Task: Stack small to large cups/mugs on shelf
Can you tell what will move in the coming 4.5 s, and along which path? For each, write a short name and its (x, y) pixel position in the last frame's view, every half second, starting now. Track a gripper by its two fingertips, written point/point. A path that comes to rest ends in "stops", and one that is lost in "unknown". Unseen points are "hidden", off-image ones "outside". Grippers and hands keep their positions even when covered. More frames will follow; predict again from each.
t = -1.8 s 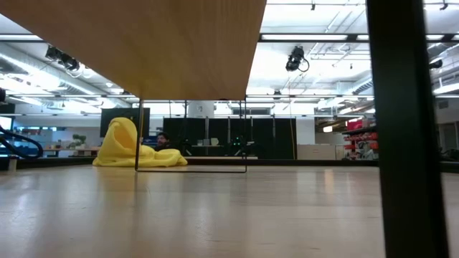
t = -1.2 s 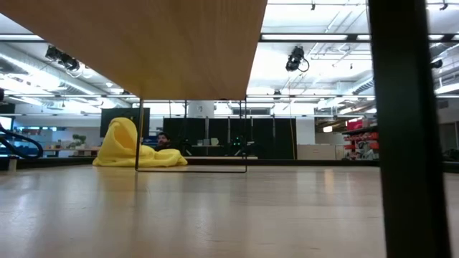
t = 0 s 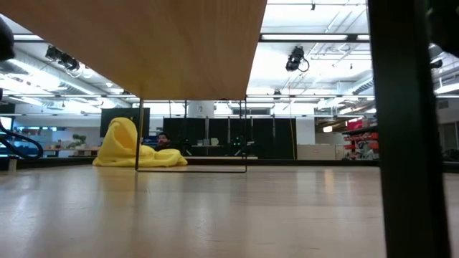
left gripper: outside (85, 30)/(77, 20) (129, 57)/(123, 47) stops
right gripper: (387, 16)/(393, 10) (374, 34)/(379, 30) (371, 39)/(375, 34) (365, 42)/(370, 38) stops

